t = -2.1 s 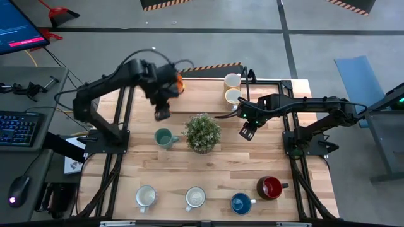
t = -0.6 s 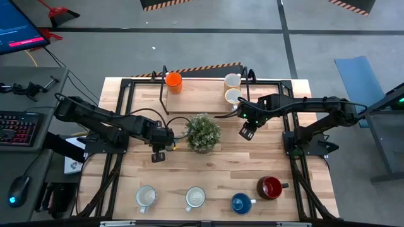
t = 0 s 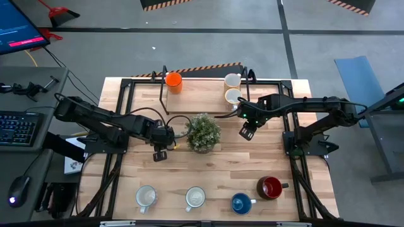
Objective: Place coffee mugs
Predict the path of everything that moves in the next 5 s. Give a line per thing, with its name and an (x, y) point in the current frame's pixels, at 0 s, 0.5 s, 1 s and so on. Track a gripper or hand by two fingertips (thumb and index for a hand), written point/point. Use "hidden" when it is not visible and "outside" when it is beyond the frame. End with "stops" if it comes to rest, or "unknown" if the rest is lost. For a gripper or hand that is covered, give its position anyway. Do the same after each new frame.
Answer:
green mug: (165, 138) (165, 138) hidden hidden hidden (178, 98) (193, 85) hidden hidden hidden hidden
robot's left gripper: (166, 143)/(166, 146) (166, 141)/(167, 145) (167, 142)/(168, 146) (168, 144)/(168, 147) (165, 141)/(165, 141) (178, 102)/(178, 102) (194, 90)/(194, 90) (188, 99)/(188, 99) (184, 108)/(184, 108) (181, 107)/(181, 107) (180, 104)/(180, 106)

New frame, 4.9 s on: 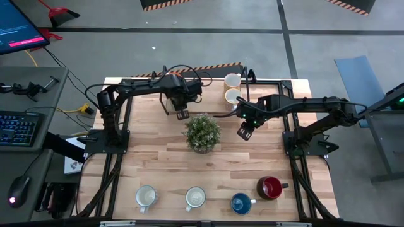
white patterned mug: (146, 197) (146, 197) (146, 197) (146, 197) (146, 197) (146, 197) (146, 197) (146, 197) (146, 197) (149, 195) (162, 165)
robot's left gripper: (180, 104)/(181, 106) (179, 102)/(180, 104) (169, 101)/(170, 103) (153, 136)/(153, 138) (150, 175)/(150, 177) (142, 185)/(142, 188) (143, 185)/(143, 188) (147, 186)/(147, 189) (150, 185)/(150, 187) (151, 185)/(151, 185) (160, 158)/(160, 158)

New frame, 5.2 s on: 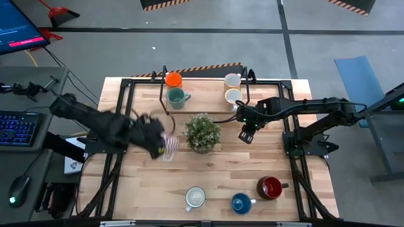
white patterned mug: (169, 146) (179, 117) (190, 88) (195, 84) (195, 85) (194, 85) (193, 84) stops
hand on the left: outside outside outside (160, 224)/(156, 218) (165, 222)/(161, 214) (168, 218)/(164, 210) (168, 217)/(164, 208) (167, 216)/(164, 208) (166, 216)/(163, 207) (162, 219)/(159, 211) outside
robot's left gripper: (164, 135)/(164, 135) (181, 90)/(181, 90) (189, 73)/(189, 73) (194, 75)/(194, 75) (194, 76)/(194, 77) (194, 78)/(194, 78) (192, 78)/(192, 78) (190, 77)/(191, 79) (190, 77)/(191, 78) (190, 72)/(191, 74) (190, 78)/(191, 80)
robot's right gripper: (245, 131)/(247, 127) (262, 120)/(265, 116) stops

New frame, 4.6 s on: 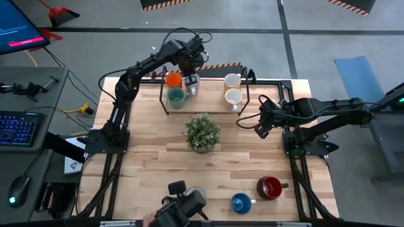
dark red mug: (270, 188) (270, 188) (270, 188) (270, 188) (270, 188) (270, 188) (270, 188) (270, 188) (270, 188) (270, 188) (259, 171)
robot's left gripper: (190, 72)/(191, 73) (189, 85)/(190, 86) (176, 130)/(176, 133) (164, 145)/(164, 147) (155, 148)/(155, 150) (154, 152)/(154, 154) stops
robot's right gripper: (260, 120)/(263, 117) (260, 117)/(263, 113) (256, 111)/(260, 107) (245, 107)/(249, 104) (252, 150)/(255, 147) (268, 172)/(272, 169) (270, 180)/(274, 176) (272, 180)/(275, 176) (273, 182)/(276, 178) (270, 181)/(272, 178) (264, 168)/(264, 168)

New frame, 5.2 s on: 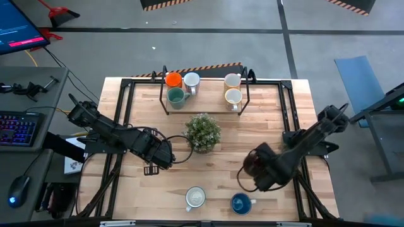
dark red mug: (255, 165) (244, 132) (230, 95) (220, 71) (217, 60) (216, 72) (211, 87) (211, 98) stops
robot's left gripper: (155, 152)/(155, 154) (152, 147)/(152, 149) (152, 123)/(152, 125) (158, 113)/(158, 115) stops
robot's right gripper: (265, 157)/(265, 157) (254, 125)/(254, 125) (239, 88)/(239, 88) (231, 62)/(231, 62) (222, 49)/(222, 49) (220, 64)/(220, 64) (213, 77)/(213, 77) (211, 90)/(211, 90) (212, 93)/(212, 93) (213, 91)/(213, 91) (215, 90)/(215, 90)

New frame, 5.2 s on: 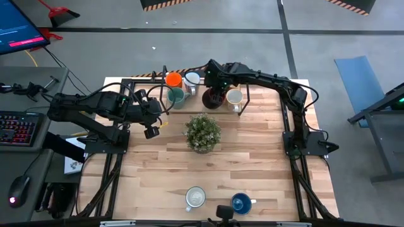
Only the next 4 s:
robot's right gripper: (215, 90)/(215, 90) (213, 90)/(213, 90) (211, 92)/(211, 92) (211, 92)/(211, 92) (210, 92)/(210, 91) (209, 89)/(209, 86) (208, 80)/(208, 77) (211, 95)/(210, 92) (207, 107)/(207, 107)

